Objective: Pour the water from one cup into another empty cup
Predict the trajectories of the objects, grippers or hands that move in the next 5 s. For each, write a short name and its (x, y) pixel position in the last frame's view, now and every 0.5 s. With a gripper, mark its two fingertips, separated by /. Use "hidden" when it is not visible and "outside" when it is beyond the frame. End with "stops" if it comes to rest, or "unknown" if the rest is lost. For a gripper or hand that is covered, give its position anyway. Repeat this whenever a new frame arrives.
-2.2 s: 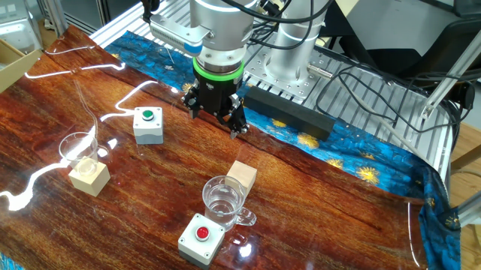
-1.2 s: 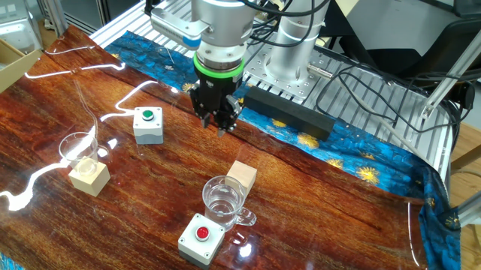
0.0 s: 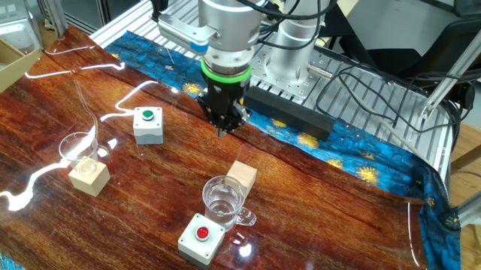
gripper: (222, 135)/(222, 135) (227, 143)/(227, 143) (231, 152)/(231, 152) (237, 160)/(229, 156) (240, 171)/(222, 160) (250, 181)/(213, 158) (252, 186)/(214, 162) (251, 190)/(213, 166) (249, 196)/(211, 172) (246, 199)/(209, 174) (246, 199)/(209, 174)

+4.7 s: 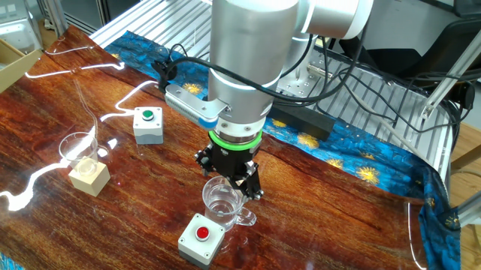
gripper: (246, 200)/(209, 175) (246, 199)/(209, 174) (245, 200)/(208, 174) (242, 201)/(210, 178) (241, 199)/(212, 178) (245, 200)/(209, 173) (245, 200)/(208, 174) (245, 199)/(208, 174) (246, 204)/(209, 178) (247, 209)/(210, 183) (246, 209)/(209, 183)

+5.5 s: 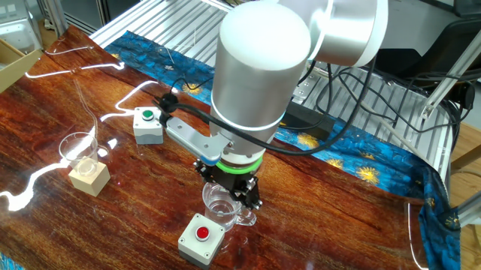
clear glass mug with water: (225, 205) (225, 205) (225, 205) (225, 205) (225, 205) (224, 205) (224, 205) (226, 203) (226, 202) (226, 198) (223, 193)
gripper: (245, 207)/(208, 181) (247, 205)/(210, 180) (249, 205)/(212, 180) (245, 207)/(209, 181) (245, 207)/(209, 182) (244, 207)/(210, 183) (244, 207)/(210, 184) (244, 206)/(210, 183) (245, 205)/(211, 182) (245, 199)/(211, 176) (243, 192)/(209, 169)

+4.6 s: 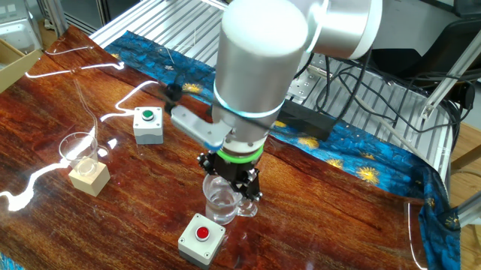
gripper: (243, 196)/(210, 173) (241, 193)/(208, 169) (241, 191)/(208, 168) (240, 195)/(207, 171) (242, 200)/(209, 177) (243, 200)/(210, 178) (243, 201)/(211, 177) (243, 201)/(212, 177) (245, 203)/(211, 177) (245, 206)/(211, 180) (246, 208)/(212, 182)

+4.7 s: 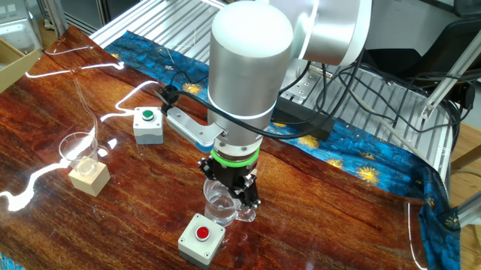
clear glass mug with water: (225, 200) (225, 201) (225, 201) (226, 201) (226, 201) (226, 201) (225, 200) (225, 196) (223, 190) (220, 181) (215, 174)
gripper: (245, 207)/(212, 181) (245, 209)/(211, 183) (245, 210)/(211, 184) (245, 211)/(211, 185) (243, 211)/(212, 188) (243, 210)/(212, 188) (243, 210)/(212, 187) (242, 204)/(212, 182) (241, 194)/(211, 172) (237, 188)/(208, 165) (231, 181)/(202, 158)

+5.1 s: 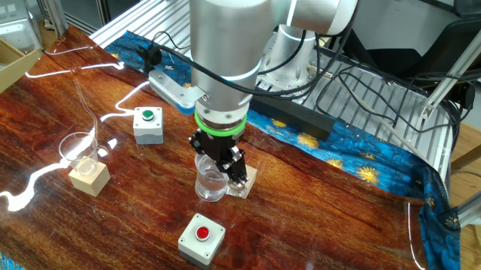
clear glass mug with water: (215, 174) (205, 167) (195, 160) (186, 158) (174, 155) (169, 155) stops
gripper: (232, 182)/(203, 159) (222, 176)/(193, 153) (210, 169)/(183, 145) (200, 164)/(175, 139) (186, 163)/(164, 137) (179, 165)/(161, 138) (178, 165)/(162, 138) stops

